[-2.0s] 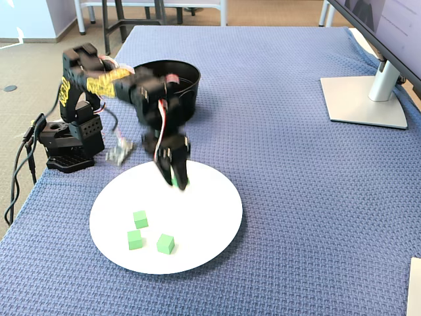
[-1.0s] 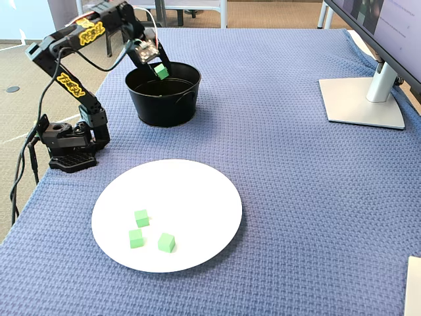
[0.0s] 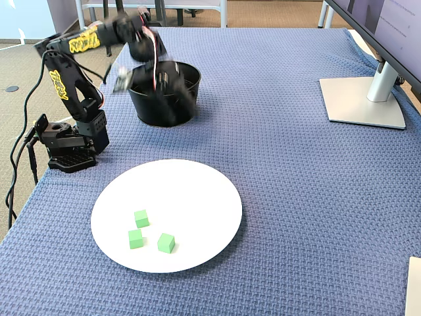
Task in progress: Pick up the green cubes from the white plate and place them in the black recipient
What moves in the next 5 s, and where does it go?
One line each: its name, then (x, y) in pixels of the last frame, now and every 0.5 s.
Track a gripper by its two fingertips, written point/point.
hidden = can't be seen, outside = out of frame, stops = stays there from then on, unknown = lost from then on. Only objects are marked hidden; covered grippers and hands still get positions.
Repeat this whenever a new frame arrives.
green cube: (166, 244) (166, 244) (166, 244) (165, 244) (163, 243) (162, 242) (162, 241) (163, 239) (164, 242) (163, 237) (163, 191)
gripper: (177, 123)/(191, 121) (156, 205)/(172, 208) (159, 235)/(178, 235) (156, 245)/(172, 246) (156, 248)/(156, 248) (158, 235)/(175, 238) (159, 241)/(179, 244) (156, 231)/(173, 237) (160, 235)/(174, 239) (158, 245)/(164, 246) (161, 203)/(163, 203)

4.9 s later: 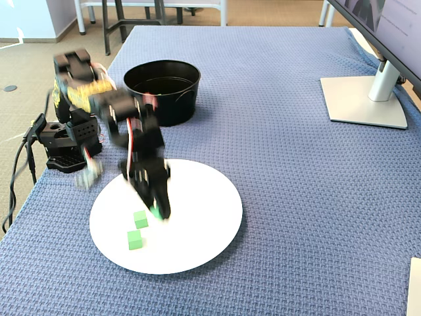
green cube: (158, 211) (182, 111) (175, 107) (167, 104) (159, 100) stops
green cube: (141, 219) (141, 219) (141, 219) (141, 219) (141, 219) (141, 219) (141, 219) (141, 219) (141, 219) (141, 218) (161, 159)
gripper: (158, 225)/(160, 225) (183, 116)/(185, 116) (164, 68)/(166, 66) (161, 74)/(163, 73) (165, 72)/(183, 58) (174, 137)/(190, 132) (144, 198)/(164, 194) (135, 217)/(160, 212) (133, 226)/(155, 222) (138, 228)/(141, 228) (160, 171)/(163, 170)

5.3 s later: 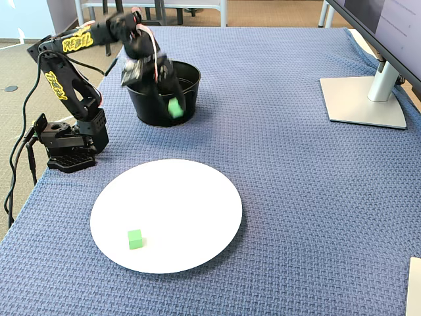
green cube: (135, 240) (135, 240) (135, 240) (135, 240) (135, 240) (135, 240) (135, 240) (135, 240) (136, 238) (138, 235) (144, 191)
gripper: (175, 117)/(177, 116) (162, 84)/(164, 83) (160, 83)/(170, 76) (165, 85)/(193, 67) (165, 147)/(195, 142) (138, 190)/(154, 199) (130, 214)/(135, 231) (129, 230)/(133, 248) (130, 235)/(133, 247) (132, 237)/(132, 239) (142, 200)/(142, 201)

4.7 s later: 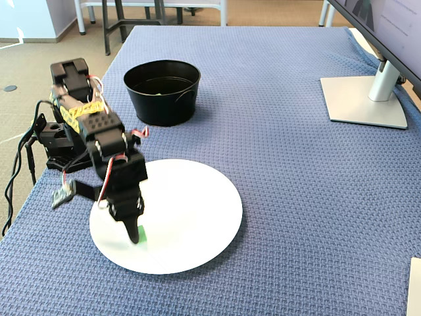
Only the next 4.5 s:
green cube: (138, 234) (148, 162) (157, 89) (168, 87) (175, 97) (178, 97) stops
gripper: (135, 235)/(135, 237) (148, 164)/(149, 165) (159, 89)/(161, 88) (159, 73)/(161, 72) (163, 77)/(177, 67) (165, 76)/(178, 65) (155, 110)/(156, 109) (141, 135)/(141, 135) (137, 146)/(137, 146) (136, 146)/(136, 146)

